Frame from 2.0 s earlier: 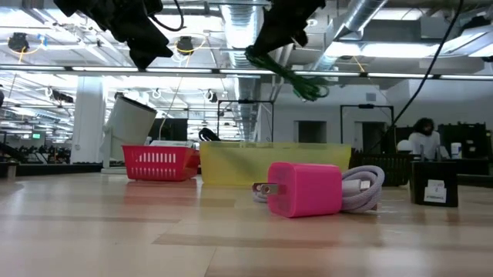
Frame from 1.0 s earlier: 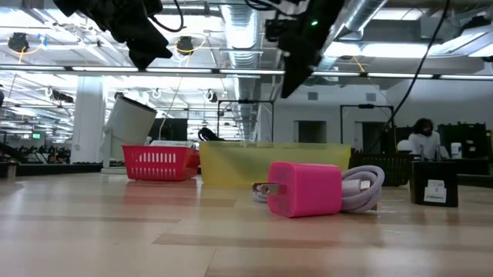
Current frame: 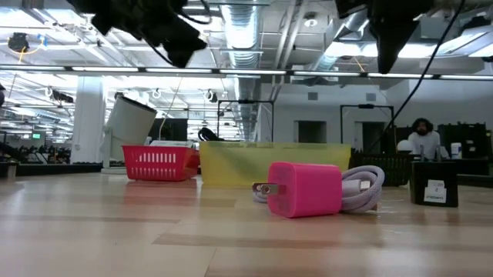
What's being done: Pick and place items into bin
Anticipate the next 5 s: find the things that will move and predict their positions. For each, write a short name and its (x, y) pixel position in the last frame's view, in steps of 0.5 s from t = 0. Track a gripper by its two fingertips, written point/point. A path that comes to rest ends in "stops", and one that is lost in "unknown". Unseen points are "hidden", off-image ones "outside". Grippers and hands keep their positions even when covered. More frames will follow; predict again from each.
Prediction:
lavender coiled cable: (325, 189) (325, 189) (325, 189) (325, 189) (325, 189) (325, 189) (325, 189) (326, 189) (318, 187) (304, 174) (298, 121)
pink wall charger: (303, 189) (303, 189) (303, 189) (303, 189) (303, 189) (303, 189) (303, 189) (303, 189) (303, 190) (278, 193) (278, 193)
robot's left gripper: (206, 43)/(199, 34) (212, 100)/(199, 92) (222, 108)/(203, 110) (231, 113)/(214, 115) (268, 152)/(248, 156) (278, 173)/(256, 177) (287, 173)/(266, 177) (295, 183)/(265, 187) (285, 202)/(254, 201) (266, 202)/(265, 202) (276, 146)/(276, 146)
robot's right gripper: (382, 74)/(381, 74) (394, 67)/(389, 67) outside/(384, 4) outside outside outside stops

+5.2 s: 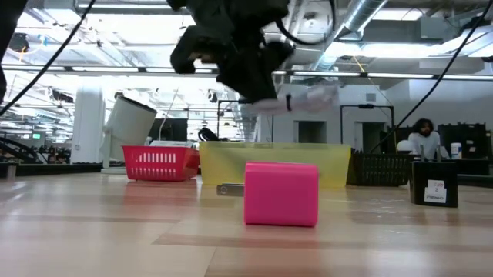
robot's left gripper: (276, 113)/(276, 113) (258, 103)/(258, 103) (255, 104)/(251, 108) (244, 87)/(241, 87) (226, 19)/(225, 14) outside outside (212, 0)/outside outside stops
robot's right gripper: outside outside outside outside/(433, 12) (454, 34)/(441, 61) (434, 115)/(432, 134) (475, 153)/(459, 157) (478, 161)/(460, 161) (463, 169)/(450, 166) (444, 182)/(432, 174) (433, 192)/(422, 181)

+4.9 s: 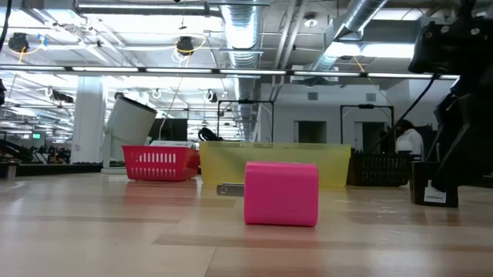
black wall charger with white label: (434, 182) (432, 182) (428, 182) (407, 169) (386, 122) (371, 81) (367, 84) (363, 108) (364, 156) hidden hidden
robot's left gripper: outside outside outside outside outside outside outside outside outside outside (190, 10)/(186, 3)
robot's right gripper: (435, 191)/(423, 180) (431, 190)/(422, 182) (425, 187)/(420, 182) (394, 167)/(392, 164) (382, 128)/(381, 123) (364, 73)/(368, 71) (360, 82)/(364, 80) (355, 97)/(358, 94) (354, 112)/(356, 106) (364, 107)/(365, 103) (377, 82)/(370, 88)

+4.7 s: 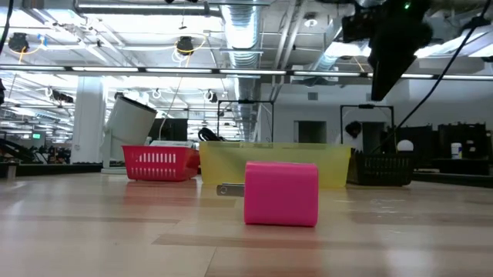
robot's left gripper: (198, 0)/outside (182, 34)/(178, 28) (172, 83)/(170, 78) (174, 71)/(171, 63) (175, 58)/(171, 49) stops
robot's right gripper: (374, 102)/(372, 101) (364, 40)/(354, 58) (340, 24)/(328, 48) (289, 47)/(286, 69) (305, 62)/(302, 89) (305, 77)/(296, 107) (297, 95)/(291, 118) (296, 79)/(290, 106) (315, 60)/(307, 88) (293, 128)/(291, 137) (274, 143)/(276, 147)

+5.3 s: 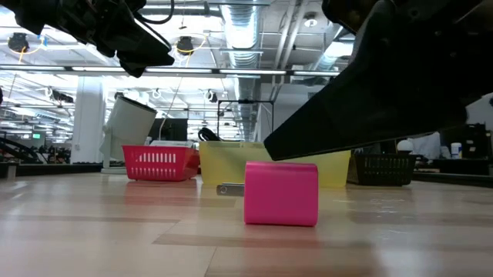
pink wall charger: (278, 193) (278, 193) (278, 193) (278, 193) (277, 191) (273, 188) (285, 162) (325, 104) (355, 95) (371, 112) (374, 125)
robot's left gripper: (175, 60)/(170, 52) (174, 60)/(170, 52) (174, 60)/(170, 52) (174, 60)/(170, 52) (174, 60)/(170, 52) (174, 60)/(170, 52) (174, 61)/(170, 52) (174, 61)/(170, 52) (174, 60)/(170, 52) (174, 61)/(170, 53) (161, 85)/(155, 79)
robot's right gripper: (266, 149)/(268, 154) (264, 159)/(263, 165) (264, 172)/(262, 175) (271, 186)/(268, 186) (273, 192)/(272, 191) (266, 192)/(267, 191) (278, 168)/(280, 167) (320, 105)/(320, 107) (351, 93)/(354, 94) (367, 109)/(372, 109) (369, 124)/(374, 121)

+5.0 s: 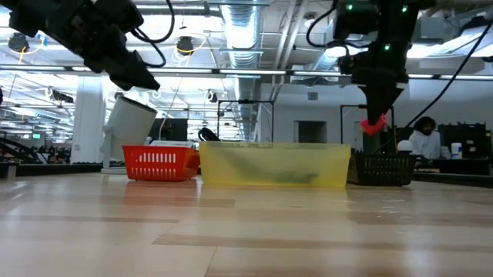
pink wall charger: (374, 125) (378, 151) (383, 167) (387, 171) stops
robot's left gripper: (161, 85)/(155, 79) (153, 96)/(146, 92) (156, 92)/(150, 87) (172, 36)/(164, 25) outside outside (123, 18)/(113, 4) (123, 39)/(113, 27) (130, 75)/(128, 68) (128, 86)/(126, 81) (127, 90)/(124, 86)
robot's right gripper: (369, 124)/(374, 121) (370, 135)/(375, 131) (367, 135)/(373, 130) (291, 96)/(303, 108) outside outside outside outside (463, 29)/(425, 55) (421, 57)/(399, 77) (421, 57)/(399, 77)

